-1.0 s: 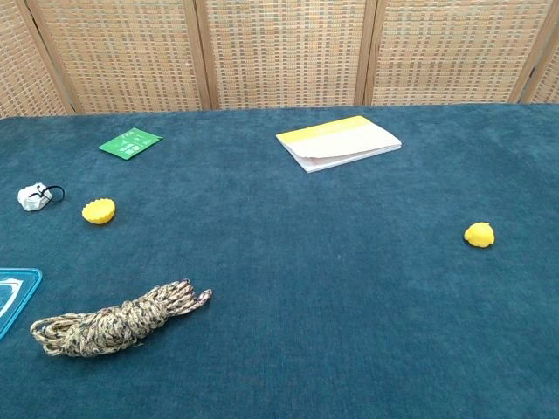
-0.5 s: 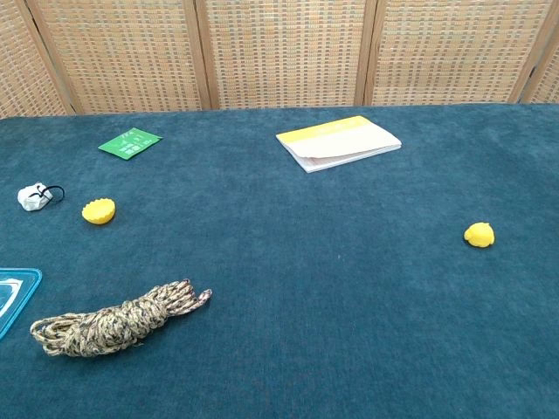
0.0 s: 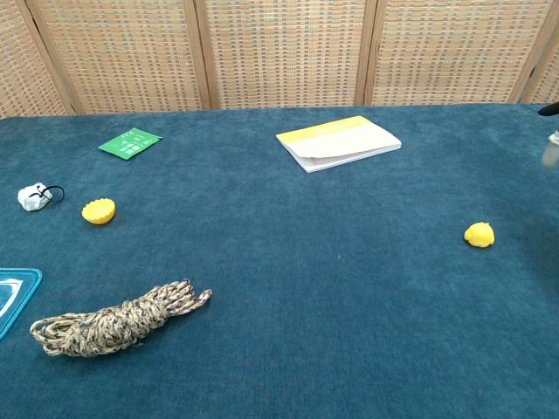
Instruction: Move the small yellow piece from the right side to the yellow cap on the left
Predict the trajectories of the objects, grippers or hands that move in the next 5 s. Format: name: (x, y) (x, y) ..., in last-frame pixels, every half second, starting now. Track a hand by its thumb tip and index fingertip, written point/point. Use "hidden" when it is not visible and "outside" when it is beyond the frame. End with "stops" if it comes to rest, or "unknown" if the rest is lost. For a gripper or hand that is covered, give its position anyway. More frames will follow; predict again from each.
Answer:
small yellow toy piece: (480, 235) (480, 235) (480, 235) (477, 233) (442, 216) (333, 191) (263, 236) (279, 245) (286, 250) stops
right robot hand: (557, 208)/(547, 164) (499, 239)/(478, 207) (492, 245)/(474, 217) (485, 245)/(473, 223) (451, 228)/(439, 206) (344, 201)/(329, 180) (272, 245)/(261, 223) (289, 255)/(275, 231) (308, 244)/(284, 208) (388, 180)/(346, 109) (497, 135)/(463, 39)

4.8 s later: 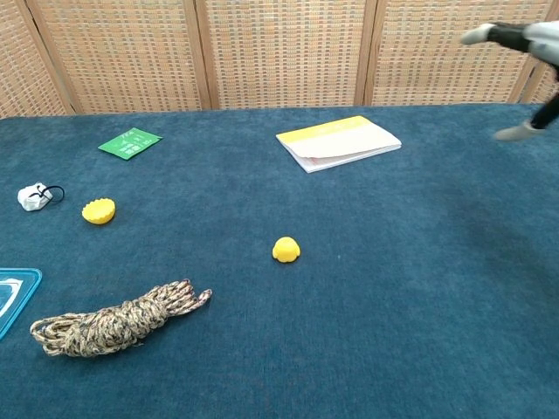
small yellow toy piece: (286, 250) (286, 250) (286, 250) (286, 250) (286, 250) (285, 250) (281, 238) (225, 194) (127, 182) (98, 198) (100, 207)
left robot hand: outside (93, 159)/(160, 44) (242, 219)/(304, 156) (257, 240)/(302, 197) (268, 258)/(300, 231) (271, 262)/(297, 241) (272, 251)/(291, 233) (218, 206)/(235, 188) (121, 194)/(136, 177) (93, 210)/(107, 192) (89, 213)/(114, 191)

